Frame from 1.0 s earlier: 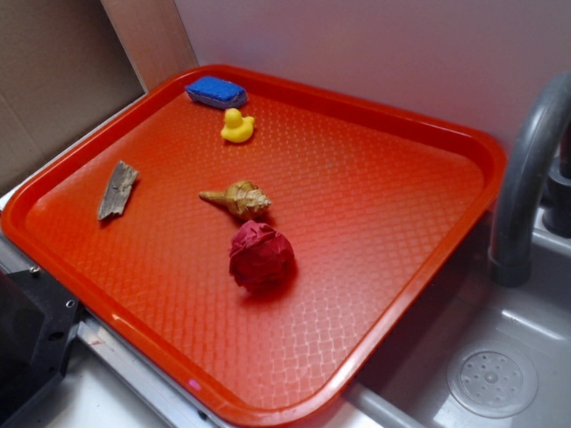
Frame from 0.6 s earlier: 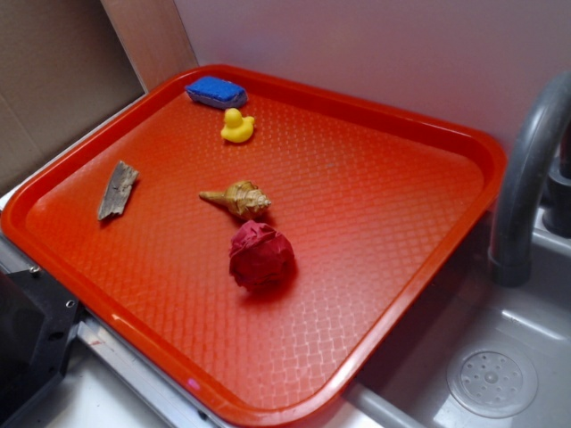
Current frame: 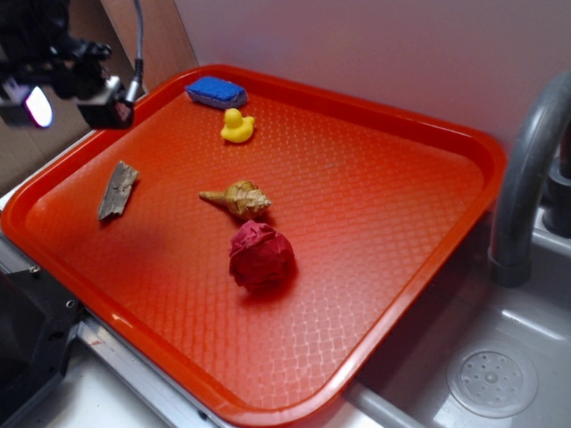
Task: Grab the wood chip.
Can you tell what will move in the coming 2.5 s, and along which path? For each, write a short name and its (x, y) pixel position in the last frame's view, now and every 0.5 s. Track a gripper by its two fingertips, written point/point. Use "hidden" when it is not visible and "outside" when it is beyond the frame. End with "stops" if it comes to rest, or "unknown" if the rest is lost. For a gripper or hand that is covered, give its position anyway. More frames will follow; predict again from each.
brown wood chip: (118, 190) (118, 190) (122, 190) (125, 189) (128, 188) (132, 184)
robot's right gripper: (42, 110)/(108, 110) (43, 157)/(103, 149) (89, 193)/(143, 193) (106, 197)/(161, 200) (118, 198)/(157, 200) (121, 196)/(154, 200)

